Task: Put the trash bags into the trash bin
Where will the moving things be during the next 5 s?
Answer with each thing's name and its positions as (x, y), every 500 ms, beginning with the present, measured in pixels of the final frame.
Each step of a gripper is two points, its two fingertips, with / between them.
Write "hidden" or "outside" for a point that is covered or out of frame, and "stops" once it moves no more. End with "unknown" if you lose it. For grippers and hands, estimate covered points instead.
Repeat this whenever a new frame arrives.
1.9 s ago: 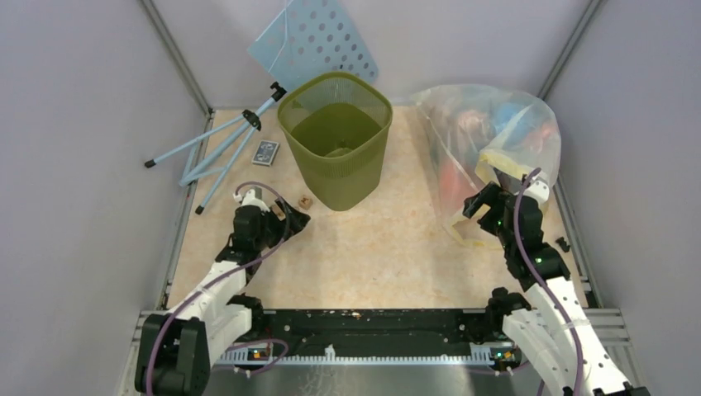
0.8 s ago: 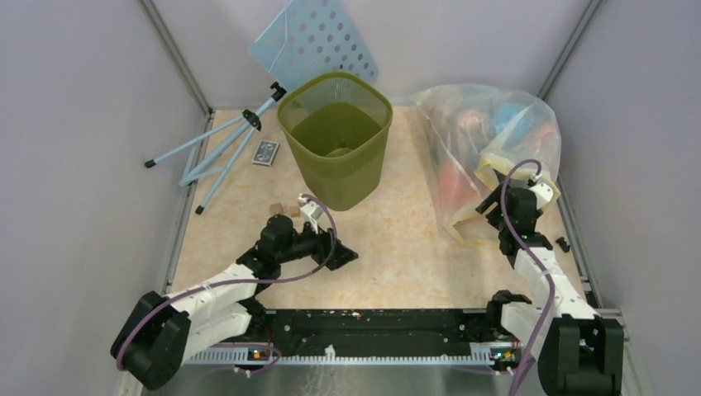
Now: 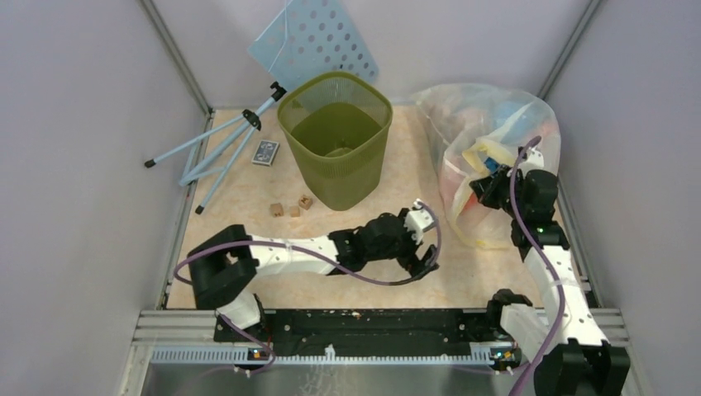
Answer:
red plastic trash bag: (460, 189) (465, 190) (473, 191) (471, 192) (468, 192) (465, 191) (462, 189) (463, 179) (467, 181) (478, 183) (465, 189)
robot's left gripper: (419, 240)/(437, 265) (429, 205)/(453, 227) (447, 190)/(469, 213) (450, 202)/(469, 221) (435, 209)/(435, 209) (442, 212)/(442, 212) (442, 215)/(442, 215) (442, 212)/(442, 212) (439, 213)/(439, 213) (443, 208)/(443, 208) (439, 203)/(451, 213)
robot's right gripper: (471, 182)/(472, 182) (461, 175)/(475, 178) (517, 170)/(539, 189) (528, 180)/(550, 202) (490, 208)/(496, 214) (475, 208)/(482, 216) (459, 193)/(473, 207) (462, 171)/(477, 184) (474, 170)/(476, 171) (498, 167)/(498, 167) (492, 144)/(492, 144)

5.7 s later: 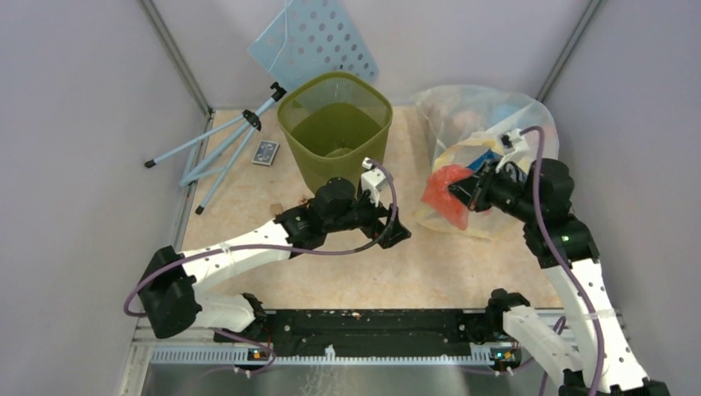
red plastic trash bag: (447, 196) (401, 230) (367, 255) (366, 255) (366, 254) (367, 250) (368, 250) (366, 241) (366, 224) (369, 211) (374, 247)
robot's left gripper: (390, 215)/(410, 233) (365, 222)/(388, 238) (341, 234)/(365, 243) (336, 242)/(353, 248) (334, 247)/(356, 256) (325, 238)/(351, 241) (335, 245)/(354, 246) (342, 232)/(342, 232) (352, 222)/(352, 222) (361, 200)/(361, 200) (365, 246)/(365, 246)
robot's right gripper: (445, 185)/(446, 185) (372, 221)/(391, 214) (382, 231)/(398, 225) (378, 253)/(393, 245) (372, 251)/(381, 247) (376, 240)/(377, 240) (383, 243)/(384, 243) (411, 218)/(411, 218) (396, 223)/(411, 219) (394, 225)/(417, 216) (398, 222)/(423, 214)

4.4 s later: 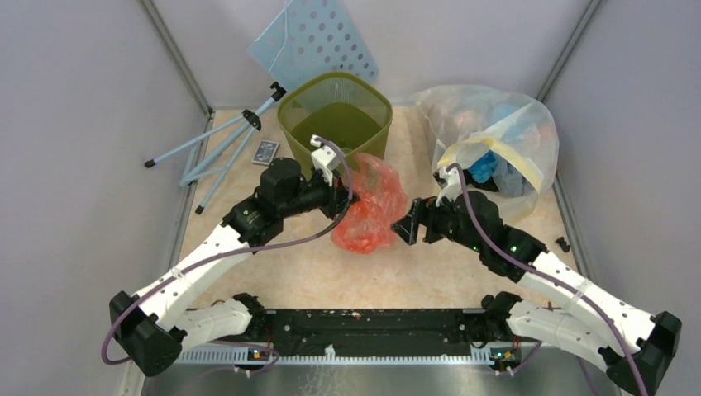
red plastic trash bag: (368, 206) (373, 246) (376, 252) (376, 249) (389, 227) (383, 231) (365, 251) (361, 252) (367, 251) (371, 243) (375, 233)
robot's left gripper: (360, 197)/(360, 197) (362, 244)/(362, 244) (371, 253)/(371, 253) (355, 243)/(372, 259) (344, 225)/(368, 233) (352, 202)/(376, 211) (343, 201)/(368, 211) (324, 214)/(350, 226) (318, 218)/(344, 229) (320, 206)/(342, 228) (336, 201)/(355, 231)
robot's right gripper: (392, 225)/(415, 218) (399, 222)/(423, 214) (393, 229)/(413, 220) (404, 226)/(405, 226) (406, 208)/(406, 208) (354, 253)/(355, 252) (356, 249)/(371, 232) (381, 268)/(400, 245) (383, 248)/(384, 247) (383, 211)/(384, 211) (376, 205)/(377, 205)

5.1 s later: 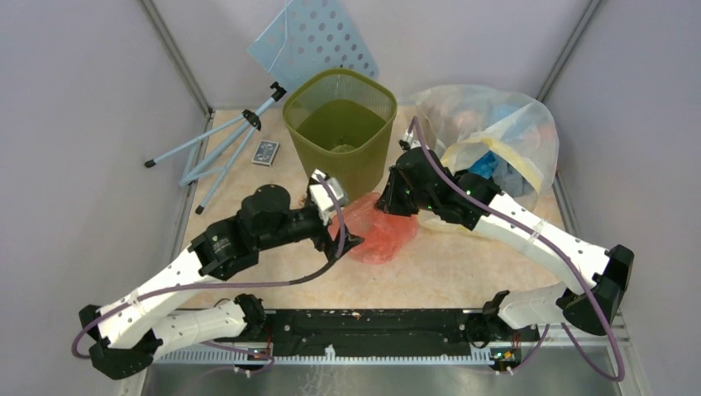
red plastic trash bag: (376, 230) (377, 230) (375, 235) (372, 232) (365, 230) (361, 229) (365, 230) (366, 230) (365, 230) (363, 230) (359, 228)
robot's left gripper: (345, 206)/(363, 238) (328, 204)/(344, 220) (348, 210)/(348, 210) (346, 200)/(346, 200) (340, 200)/(340, 200) (332, 194)/(332, 194) (331, 193)/(331, 193) (333, 194)/(333, 194) (328, 194)/(328, 194) (332, 196)/(332, 196) (334, 195)/(334, 195)
robot's right gripper: (376, 205)/(377, 205) (377, 204)/(377, 204) (381, 218)/(405, 209) (392, 256)/(412, 240) (380, 266)/(399, 247) (396, 243)/(396, 243) (398, 210)/(398, 210) (410, 190)/(410, 190) (409, 175)/(417, 174) (405, 199)/(430, 190) (378, 255)/(393, 239)

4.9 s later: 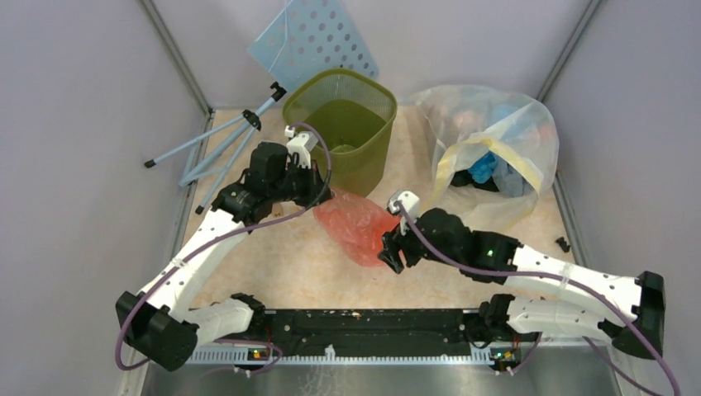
red plastic trash bag: (359, 228) (357, 226) (356, 222) (364, 214) (360, 209) (355, 206) (351, 191) (348, 176) (349, 173) (348, 200) (348, 201)
robot's left gripper: (334, 195)/(334, 195) (332, 194)/(332, 194) (329, 193)/(329, 193) (321, 186)/(321, 186) (316, 177)/(316, 177) (333, 170)/(333, 170) (329, 173)/(329, 173) (312, 161)/(312, 161) (292, 144)/(292, 144) (294, 163)/(294, 163) (319, 160)/(319, 160)
robot's right gripper: (379, 253)/(394, 237) (371, 265)/(392, 247) (379, 241)/(379, 241) (413, 175)/(413, 175) (423, 183)/(425, 183) (407, 213)/(428, 204) (397, 213)/(413, 205) (394, 191)/(395, 191) (413, 148)/(413, 148) (415, 185)/(416, 185) (416, 195)/(416, 195)

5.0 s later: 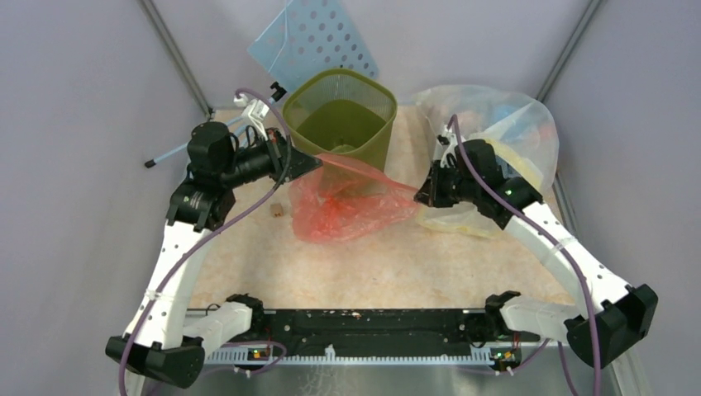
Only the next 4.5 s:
red plastic trash bag: (348, 201) (355, 203) (352, 203) (352, 203) (350, 205) (347, 211) (356, 216) (365, 208) (374, 193) (365, 203)
robot's left gripper: (321, 160)/(321, 160) (326, 149)/(326, 149) (329, 146)/(329, 146) (331, 148)/(331, 148) (332, 161)/(332, 161) (322, 140)/(322, 140) (324, 146)/(324, 146) (321, 148)/(321, 148) (308, 140)/(308, 140) (318, 150)/(318, 150)
robot's right gripper: (416, 196)/(416, 196) (420, 198)/(439, 190) (382, 205)/(382, 205) (348, 201)/(348, 200) (338, 216)/(339, 215) (361, 252)/(361, 252) (371, 239)/(372, 239) (380, 214)/(380, 214) (420, 207)/(421, 208) (373, 217)/(378, 215)

